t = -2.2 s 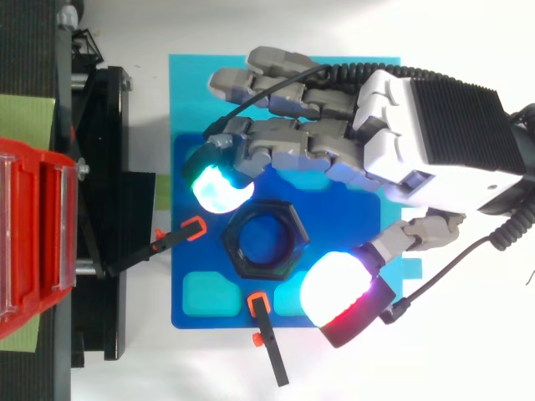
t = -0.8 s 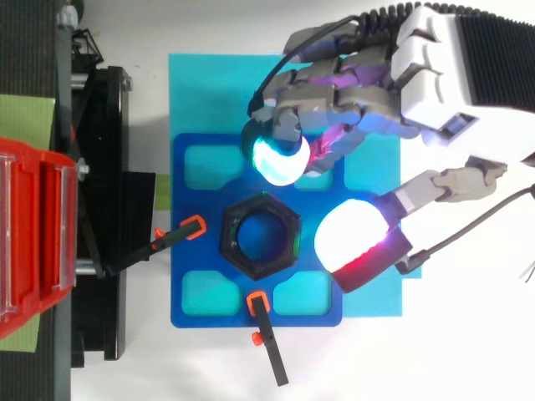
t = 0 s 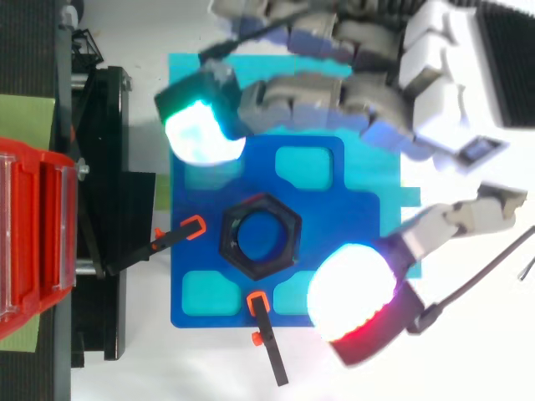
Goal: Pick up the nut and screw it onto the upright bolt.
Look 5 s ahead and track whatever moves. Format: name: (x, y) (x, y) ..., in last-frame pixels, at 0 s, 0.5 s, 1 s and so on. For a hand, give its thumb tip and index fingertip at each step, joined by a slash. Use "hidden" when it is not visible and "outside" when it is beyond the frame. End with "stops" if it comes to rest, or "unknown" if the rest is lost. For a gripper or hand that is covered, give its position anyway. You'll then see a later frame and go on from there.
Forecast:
robot hand with glowing fingertips: (334, 292)/(206, 149) (308, 354)/(191, 233) (305, 346)/(189, 228) (305, 335)/(197, 223) (308, 333)/(211, 227) (313, 312)/(221, 206) (332, 269)/(228, 158) (351, 226)/(234, 110) (356, 211)/(228, 93) (303, 307)/(175, 199) (293, 359)/(185, 262)

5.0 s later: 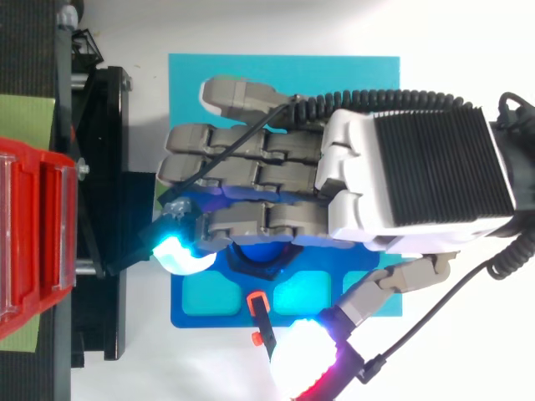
robot hand with glowing fingertips: (293, 359)/(185, 262) (286, 356)/(198, 266) (285, 331)/(210, 244) (284, 302)/(222, 217) (284, 275)/(235, 194) (289, 263)/(255, 190) (304, 254)/(280, 184) (314, 255)/(283, 181) (308, 274)/(250, 190) (302, 293)/(216, 198) (301, 298)/(216, 204)

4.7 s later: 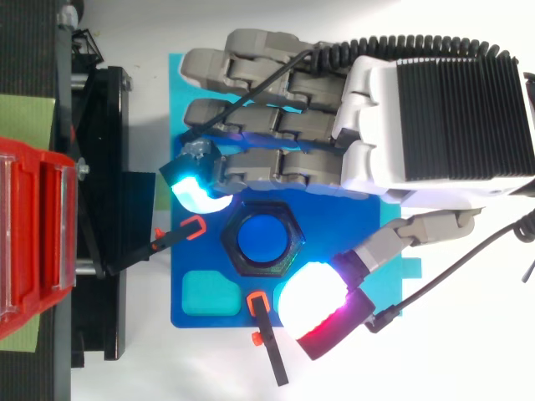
robot hand with glowing fingertips: (300, 301)/(203, 201) (302, 297)/(224, 206) (301, 275)/(242, 195) (301, 250)/(260, 178) (308, 217)/(275, 151) (314, 198)/(240, 111) (304, 261)/(199, 160) (298, 309)/(198, 212) (300, 306)/(212, 215) (306, 287)/(228, 201) (305, 273)/(245, 194)

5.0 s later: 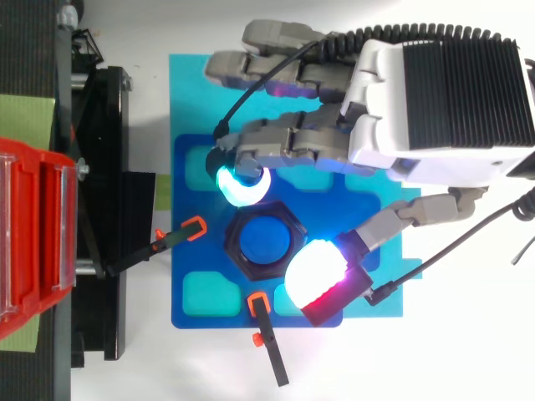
robot hand with glowing fingertips: (305, 273)/(245, 194) (304, 251)/(267, 185) (314, 234)/(295, 174) (316, 235)/(245, 143) (307, 284)/(211, 181) (306, 316)/(210, 217) (311, 309)/(222, 212) (313, 299)/(237, 200) (318, 275)/(268, 187) (324, 261)/(295, 180) (315, 274)/(222, 154)

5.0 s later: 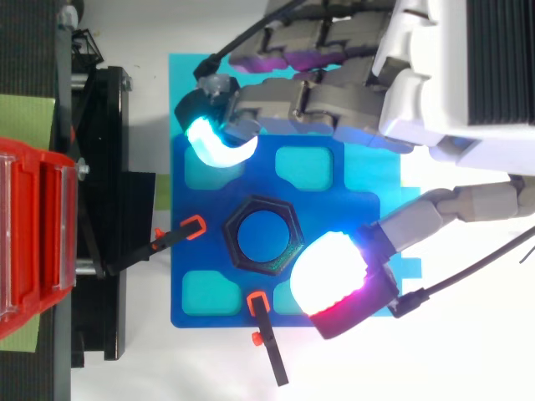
robot hand with glowing fingertips: (315, 274)/(222, 154) (282, 329)/(171, 243) (293, 337)/(192, 259) (298, 319)/(206, 246) (298, 312)/(213, 226) (299, 276)/(250, 189) (304, 249)/(272, 180) (301, 239)/(260, 168) (289, 260)/(216, 170) (278, 290)/(205, 201) (274, 297)/(210, 211)

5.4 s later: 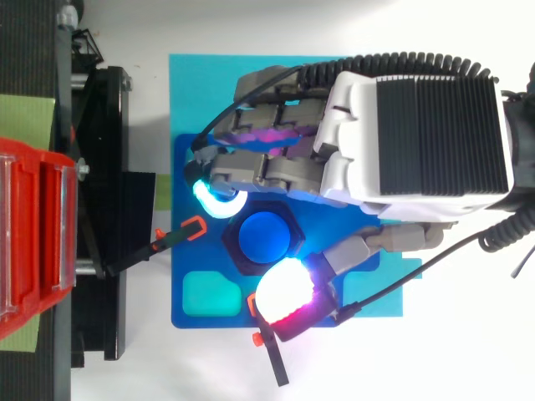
robot hand with glowing fingertips: (275, 290)/(222, 207) (278, 272)/(242, 194) (309, 225)/(307, 170) (308, 257)/(272, 189) (307, 290)/(237, 207) (297, 327)/(207, 238) (287, 322)/(204, 238) (280, 316)/(203, 236) (283, 302)/(215, 227) (289, 266)/(241, 201) (293, 246)/(264, 186)

